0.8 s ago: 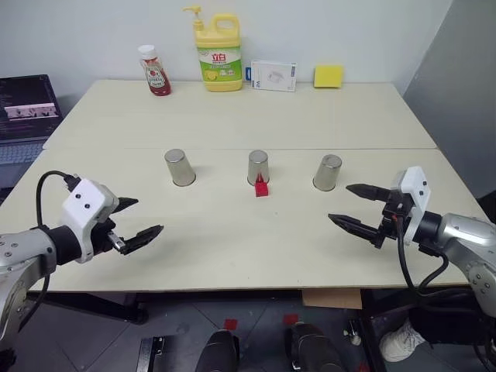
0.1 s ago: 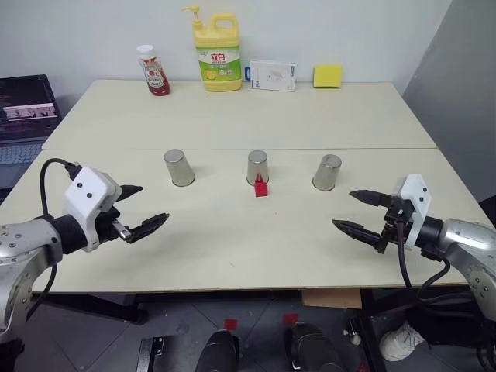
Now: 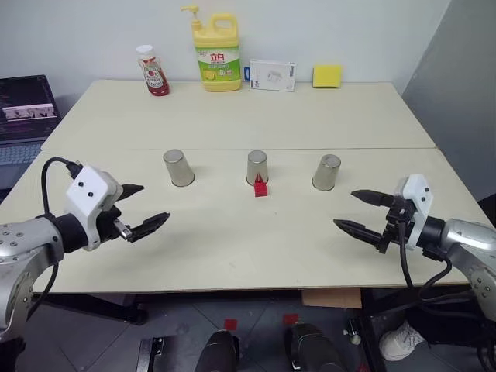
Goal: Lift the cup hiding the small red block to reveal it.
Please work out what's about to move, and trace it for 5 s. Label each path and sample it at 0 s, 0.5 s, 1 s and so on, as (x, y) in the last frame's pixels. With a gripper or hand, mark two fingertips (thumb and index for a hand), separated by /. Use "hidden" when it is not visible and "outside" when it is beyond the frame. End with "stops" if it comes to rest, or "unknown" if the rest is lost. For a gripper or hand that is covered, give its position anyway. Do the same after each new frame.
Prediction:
steel cup: (258, 168) (256, 167) (254, 165) (228, 159) (177, 167) (177, 168) (177, 168) (177, 168) (181, 167) (162, 168) (142, 169)
steel cup: (179, 168) (179, 168) (179, 168) (205, 168) (249, 168) stops
left gripper: (144, 188)/(171, 214) (146, 184)/(172, 209) (148, 180)/(173, 205) (149, 180)/(173, 205) (150, 181)/(174, 206) (138, 170)/(165, 186) (149, 161)/(175, 174) (164, 159)/(187, 170) (177, 157)/(195, 164) (158, 157)/(175, 164) (139, 158)/(156, 163)
right gripper: (350, 193)/(333, 220) (352, 192)/(334, 219) (353, 191)/(335, 219) (353, 191)/(335, 219) (353, 191)/(335, 219) (317, 180)/(300, 209) (298, 177)/(282, 209) (295, 179)/(280, 211) (294, 180)/(279, 212) stops
hand on the left: outside outside (262, 168)/(242, 160) (236, 161)/(215, 155) (183, 170)/(163, 160) outside outside outside outside outside outside

